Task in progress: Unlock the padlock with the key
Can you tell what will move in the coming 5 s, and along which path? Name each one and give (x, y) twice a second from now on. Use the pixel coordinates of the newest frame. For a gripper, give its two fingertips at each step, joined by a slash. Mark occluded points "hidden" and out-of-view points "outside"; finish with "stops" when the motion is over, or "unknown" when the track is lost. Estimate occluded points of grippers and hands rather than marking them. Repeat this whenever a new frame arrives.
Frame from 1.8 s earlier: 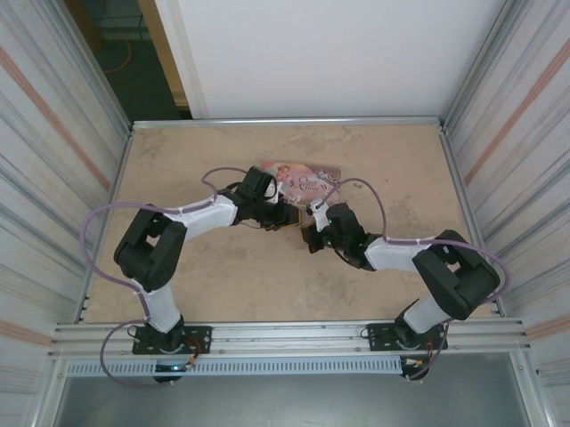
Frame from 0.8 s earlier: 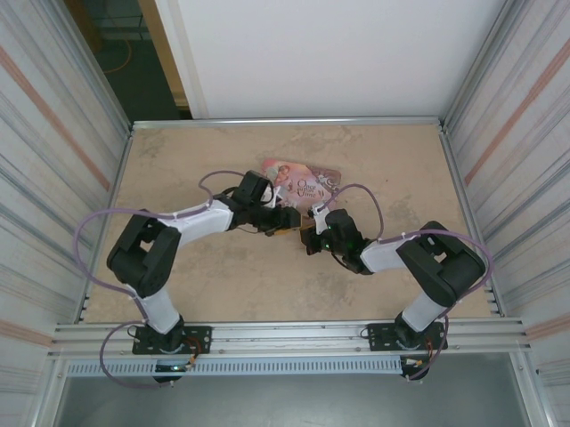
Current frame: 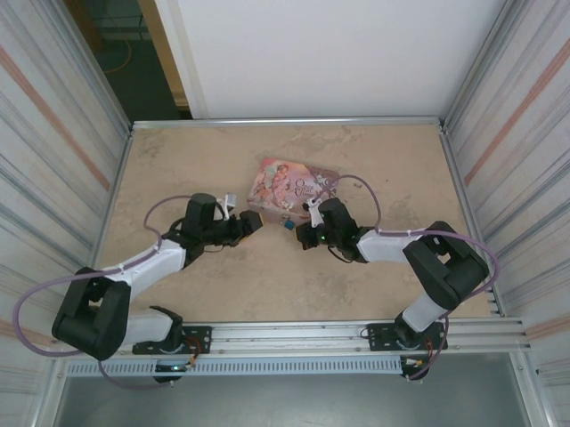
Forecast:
pink illustrated tin box: (292, 192) (291, 193) (289, 193) (287, 193) (286, 193) (285, 194) (284, 194) (284, 194) (284, 195) (283, 199) (281, 203)
small blue padlock: (289, 224) (286, 225) (282, 225) (279, 225) (279, 226) (279, 227) (278, 226) (277, 227) (277, 227) (274, 229) (271, 233)
small metal key: (295, 230) (292, 230) (288, 230) (285, 230) hidden hidden hidden hidden (281, 232) hidden hidden
robot's left gripper: (254, 231)/(265, 223) (250, 227)/(258, 217) (252, 227)/(258, 215) (261, 232)/(266, 220) (270, 235)/(274, 225) (275, 235)/(278, 227) (277, 230)/(279, 225) (275, 227)/(276, 225) (274, 221)/(275, 219) (270, 230)/(271, 228) (267, 236)/(268, 233)
robot's right gripper: (296, 230)/(296, 230) (293, 231)/(293, 231) (288, 232)/(288, 232) (285, 233)/(285, 233) (282, 233)/(282, 233) (282, 232)/(282, 232) (280, 232)/(280, 232) (279, 230)/(284, 232) (279, 228)/(295, 222) (279, 241)/(291, 219) (279, 240)/(288, 217)

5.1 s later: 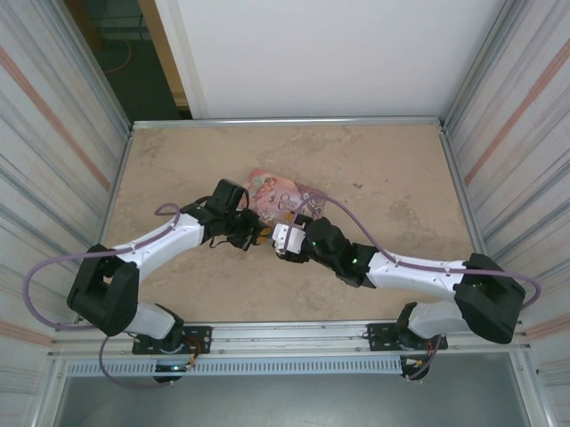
pink illustrated tin box: (281, 204) (280, 205) (280, 206) (280, 206) (280, 205) (282, 203) (286, 204) (288, 204) (290, 204) (294, 206) (295, 206)
small blue padlock: (270, 234) hidden hidden hidden hidden (276, 232) (284, 235) (287, 236) (289, 237) (297, 237) (302, 237)
robot's left gripper: (267, 236)/(268, 234) (266, 237)/(268, 235) (266, 237)/(268, 235) (266, 237)/(267, 235) (265, 237)/(266, 234) (270, 235)/(272, 232) (281, 239)/(282, 237) (282, 241)/(284, 238) (277, 248)/(284, 236) (260, 231)/(271, 218) (240, 214)/(254, 201)
robot's right gripper: (278, 241)/(286, 219) (277, 242)/(282, 229) (272, 241)/(274, 233) (271, 240)/(271, 238) (270, 238)/(270, 238) (276, 235)/(276, 235) (287, 240)/(287, 240) (288, 241)/(289, 241) (295, 241)/(295, 241) (302, 241)/(302, 241) (309, 240)/(309, 240)

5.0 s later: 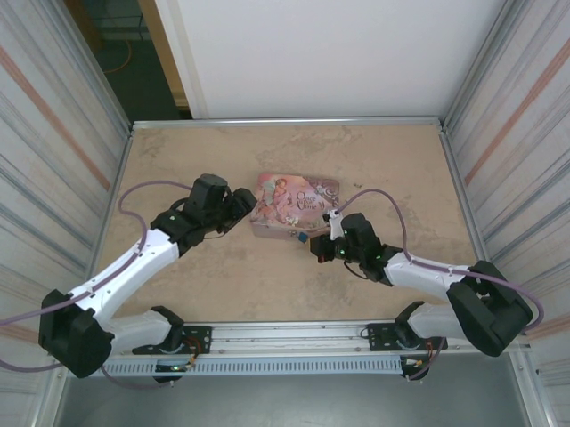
small metal key: (308, 242) (302, 243) (297, 244) (291, 245) (291, 244) (290, 244) (291, 243) (293, 241) (293, 241) hidden hidden
robot's left gripper: (240, 213)/(254, 201) (232, 212)/(246, 199) (228, 211)/(244, 199) (234, 211)/(251, 200) (238, 205)/(253, 195) (251, 208)/(266, 200) (249, 218)/(263, 209) (246, 226)/(260, 217) (236, 215)/(250, 206) (241, 203)/(252, 199) (271, 209)/(277, 207)
robot's right gripper: (309, 240)/(309, 240) (314, 238)/(314, 238) (315, 242)/(315, 242) (316, 243)/(321, 244) (314, 232)/(331, 235) (310, 226)/(331, 230) (309, 219)/(330, 221) (306, 211)/(327, 211) (312, 211)/(332, 210) (313, 221)/(331, 218) (301, 232)/(316, 228)

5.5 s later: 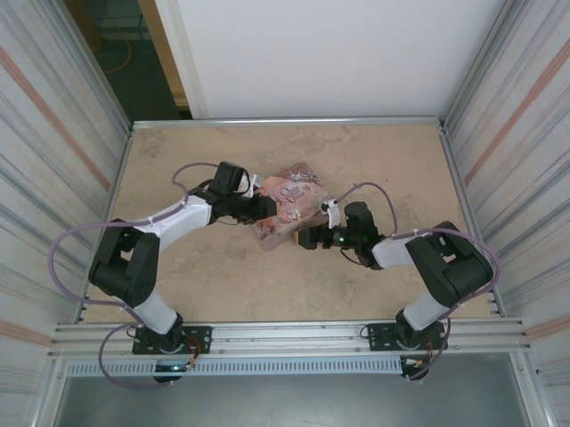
small blue padlock: hidden hidden hidden hidden (300, 241) (300, 241) (300, 240) (300, 238) (299, 234) (299, 232) (299, 228)
small metal key: hidden hidden hidden hidden (297, 249) (297, 249) (297, 248) (296, 246) (295, 242) (294, 239) (294, 235)
robot's right gripper: (295, 233)/(309, 228) (290, 236)/(302, 229) (290, 237)/(300, 231) (294, 239)/(300, 234) (299, 238)/(300, 238) (300, 238)/(300, 238) (301, 236)/(301, 236) (302, 233)/(302, 233) (301, 227)/(301, 227) (301, 224)/(302, 224) (302, 221)/(302, 221)

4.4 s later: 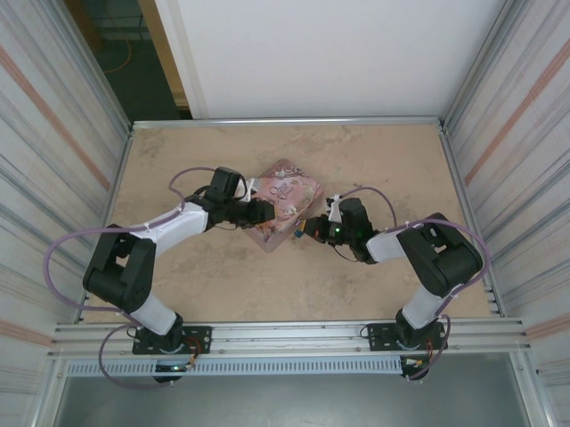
pink illustrated tin box: (279, 206) (276, 206) (274, 207) (273, 206) (275, 198) stops
small blue padlock: (299, 232) (299, 229) (302, 220) (310, 213) (322, 214) (329, 224) (330, 231) (323, 240) (317, 252) (313, 262) (309, 263)
small metal key: (294, 239) (294, 235) (297, 226) (305, 219) (316, 221) (325, 230) (325, 238) (319, 247) (313, 260) (311, 271) (308, 272)
robot's left gripper: (271, 220)/(277, 218) (270, 222)/(276, 220) (268, 224)/(274, 222) (266, 223)/(271, 220) (264, 208)/(269, 205) (263, 202)/(269, 198) (249, 186)/(257, 184) (213, 196)/(227, 195) (196, 198)/(224, 199) (201, 200)/(229, 203) (201, 202)/(230, 204)
robot's right gripper: (301, 225)/(301, 225) (302, 222)/(302, 222) (307, 209)/(307, 209) (314, 206)/(314, 206) (325, 208)/(325, 208) (333, 218)/(333, 218) (331, 225)/(331, 225) (326, 234)/(326, 234) (314, 246)/(314, 246) (313, 260)/(313, 260) (306, 259)/(306, 259)

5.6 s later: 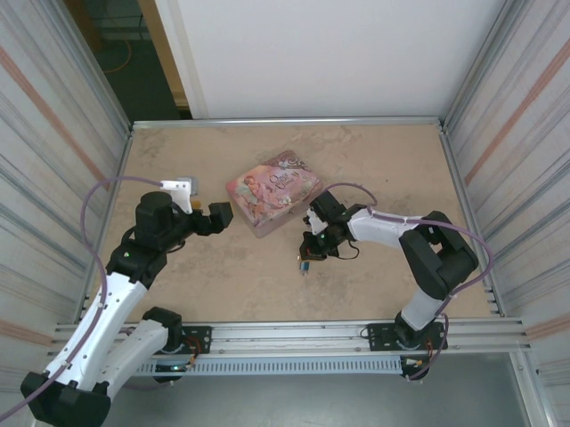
robot's left gripper: (202, 203)/(230, 205) (202, 203)/(230, 206) (200, 204)/(229, 207) (193, 203)/(224, 205) (188, 201)/(219, 203) (178, 198)/(211, 201) (159, 192)/(195, 191) (135, 193)/(172, 184) (145, 203)/(179, 195) (153, 205)/(186, 200) (158, 205)/(190, 201)
robot's right gripper: (302, 258)/(302, 258) (301, 259)/(306, 260) (300, 256)/(310, 256) (302, 243)/(320, 242) (325, 221)/(352, 221) (352, 209)/(380, 212) (378, 200)/(411, 206) (387, 205)/(421, 208) (386, 206)/(418, 210) (381, 206)/(411, 209) (382, 205)/(411, 207)

